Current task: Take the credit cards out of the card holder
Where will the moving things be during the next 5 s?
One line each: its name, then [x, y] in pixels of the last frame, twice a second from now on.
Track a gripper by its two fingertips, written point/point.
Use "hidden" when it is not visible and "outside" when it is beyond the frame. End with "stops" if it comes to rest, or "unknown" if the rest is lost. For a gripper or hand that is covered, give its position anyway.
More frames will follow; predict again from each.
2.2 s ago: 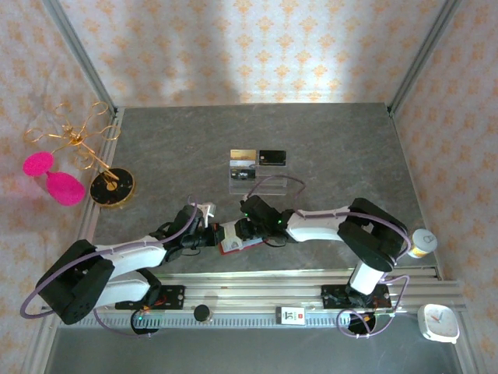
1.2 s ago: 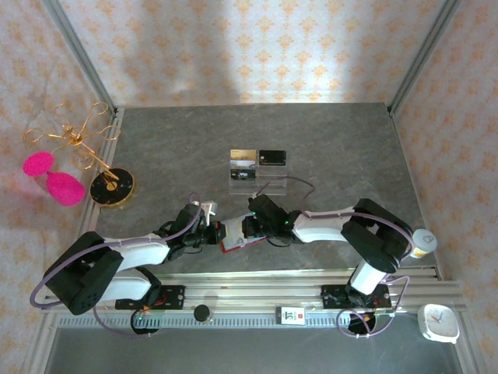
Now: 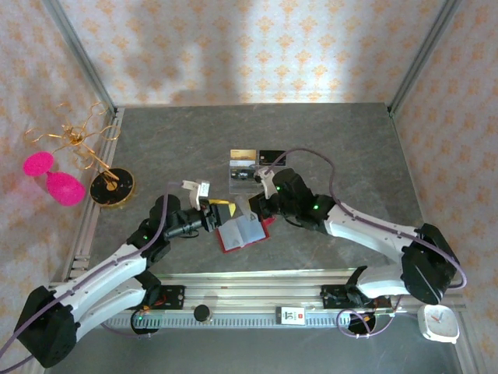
silver credit card: [244, 207] [243, 175] [245, 158] [241, 157] [242, 160] stops
robot's left gripper: [229, 203]/[234, 206] [225, 200]/[230, 203] [217, 187]/[224, 191] [212, 183]/[221, 187] [212, 182]/[222, 186] [211, 182]/[221, 185] [210, 181]/[220, 184] [198, 191]/[208, 191] [198, 201]/[207, 200] [206, 209]/[210, 208] [219, 224]/[219, 224]
robot's right gripper: [249, 201]/[249, 201] [246, 170]/[246, 170] [246, 153]/[246, 153] [241, 152]/[241, 152] [241, 155]/[241, 155] [243, 162]/[243, 160] [233, 155]/[236, 146] [235, 210]/[244, 205] [224, 237]/[233, 231] [227, 234]/[227, 234] [229, 226]/[229, 226]

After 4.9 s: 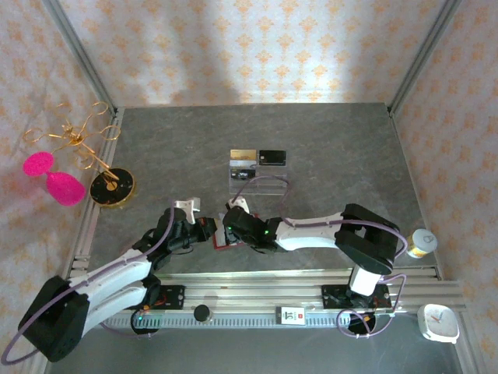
red card holder: [237, 230] [237, 231] [238, 231] [238, 231] [237, 231] [237, 231] [242, 230] [251, 228] stops
silver credit card: [224, 233] [226, 235] [226, 235] [226, 235] [225, 233] [225, 231] [232, 229] [242, 228] stops
robot's left gripper: [217, 222]/[217, 222] [236, 224]/[236, 224] [248, 222]/[248, 222] [225, 223]/[226, 223] [219, 226]/[219, 226] [217, 230]/[217, 230] [218, 228]/[219, 228] [218, 228]/[218, 228] [235, 231]/[235, 231] stops
robot's right gripper: [229, 226]/[229, 226] [239, 218]/[249, 216] [250, 215]/[259, 214] [230, 225]/[234, 224] [231, 229]/[234, 229] [232, 228]/[236, 228] [236, 227]/[236, 227] [251, 225]/[251, 225] [250, 226]/[250, 226] [250, 226]/[251, 227] [261, 225]/[261, 225]

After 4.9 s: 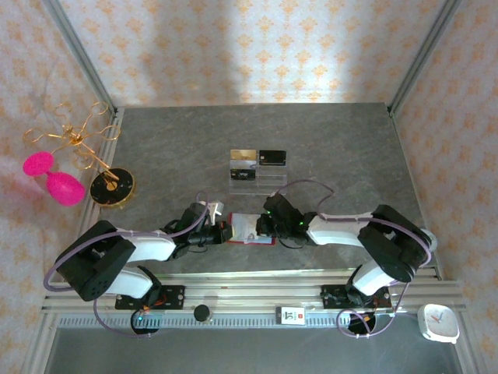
silver credit card: [245, 228] [247, 226] [249, 226] [251, 221] [254, 194] [244, 156] [241, 156] [242, 159] stops
robot's left gripper: [233, 231]/[234, 231] [241, 220]/[241, 220] [244, 225]/[244, 225] [246, 225]/[246, 225] [241, 207]/[245, 207] [208, 198]/[225, 196] [194, 186]/[212, 183] [194, 184]/[212, 180] [198, 186]/[215, 182] [199, 184]/[216, 181] [203, 195]/[217, 191]
robot's right gripper: [259, 226]/[259, 226] [259, 222]/[259, 222] [256, 226]/[261, 226] [257, 221]/[257, 221] [257, 186]/[257, 186] [246, 154]/[246, 154] [244, 155]/[244, 155] [246, 160]/[246, 160] [246, 162]/[246, 162] [238, 161]/[240, 153] [236, 192]/[244, 187]

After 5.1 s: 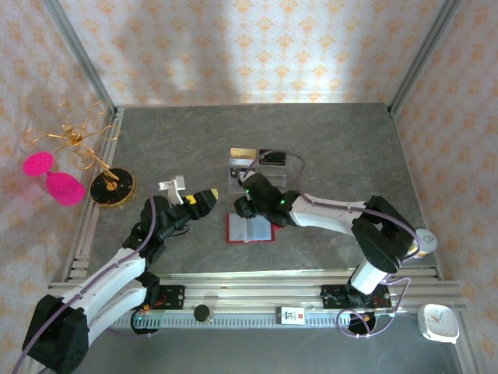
robot's left gripper: [203, 195]/[216, 191] [204, 197]/[213, 195] [213, 211]/[216, 210] [228, 226]/[228, 226] [248, 225]/[248, 225] [251, 218]/[251, 218] [232, 226]/[233, 226] [230, 225]/[230, 225] stops
robot's right gripper: [239, 204]/[248, 200] [232, 228]/[241, 223] [237, 225]/[237, 225] [239, 227]/[239, 227] [249, 214]/[258, 214] [260, 215]/[268, 215] [246, 226]/[250, 225] [245, 226]/[249, 226] [239, 222]/[243, 222] [243, 226]/[246, 226] [247, 226]/[247, 226]

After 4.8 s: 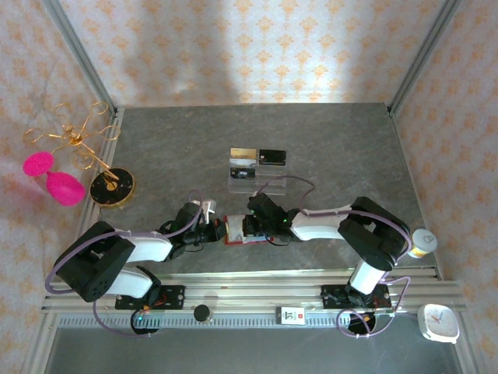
silver credit card: [237, 229] [244, 228] [244, 228] [246, 227] [250, 211] [245, 179] [237, 155] [240, 158] stops
robot's left gripper: [227, 228]/[227, 228] [226, 226]/[227, 226] [239, 228]/[239, 228] [239, 227]/[239, 227] [237, 225]/[237, 225] [217, 197]/[226, 196] [195, 194]/[214, 190] [190, 195]/[211, 190] [189, 195]/[210, 189] [190, 197]/[211, 190] [186, 182]/[207, 176]
robot's right gripper: [245, 226]/[245, 226] [254, 225]/[254, 225] [251, 226]/[256, 226] [249, 227]/[252, 227] [264, 216]/[264, 216] [244, 163]/[244, 163] [239, 154]/[239, 154] [244, 158]/[244, 158] [244, 159]/[244, 159] [241, 165]/[242, 156] [237, 155]/[252, 138]

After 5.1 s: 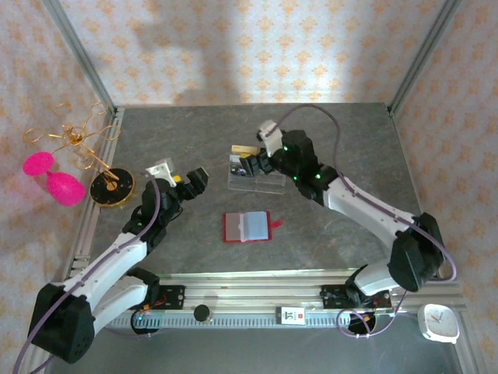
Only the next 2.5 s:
robot's left gripper: [178, 176]/[201, 169] [147, 171]/[174, 163] [137, 184]/[164, 177] [134, 178]/[161, 170] stops
robot's right gripper: [243, 155]/[266, 138] [296, 145]/[327, 150] [330, 143]/[361, 154] [344, 167]/[372, 177] stops

